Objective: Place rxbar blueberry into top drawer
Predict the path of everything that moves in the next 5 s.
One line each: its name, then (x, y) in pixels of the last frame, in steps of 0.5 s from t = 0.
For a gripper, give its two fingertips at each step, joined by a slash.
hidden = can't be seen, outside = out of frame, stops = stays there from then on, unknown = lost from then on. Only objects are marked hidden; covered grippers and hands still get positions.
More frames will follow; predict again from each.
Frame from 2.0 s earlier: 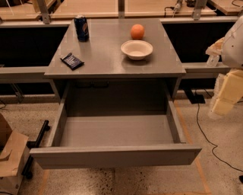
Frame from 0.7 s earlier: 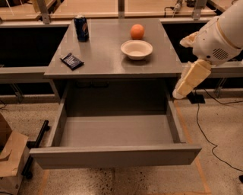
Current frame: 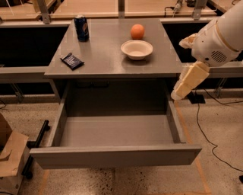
robot gripper: (174, 97)/(180, 44) (149, 91)/(157, 43) (126, 82)/(135, 40) (110, 77)/(119, 40) (107, 77)/(117, 41) (97, 71)/(109, 37) (86, 67)/(100, 36) (74, 67)/(88, 39) (68, 67)/(80, 43) (64, 67)/(74, 48) (60, 66)/(68, 53)

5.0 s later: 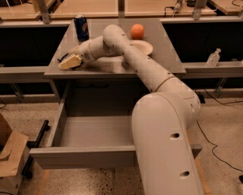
dark blue rxbar blueberry bar: (70, 61) (73, 61) (86, 64) (93, 73) (100, 82) (104, 90) (102, 93) (100, 106) (101, 123) (102, 131) (103, 134)
robot gripper: (60, 66)/(68, 53) (67, 63)/(71, 57) (80, 66)/(84, 59) (88, 76)/(91, 67) (95, 87)/(99, 76) (100, 95)/(102, 83) (98, 98)/(100, 86) (96, 111)/(99, 99) (96, 127)/(99, 115) (97, 135)/(101, 123) (98, 138)/(102, 127)

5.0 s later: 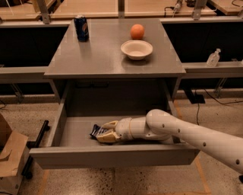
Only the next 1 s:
robot gripper: (98, 138)/(102, 127) (97, 138)/(104, 122) (97, 139)/(114, 105)

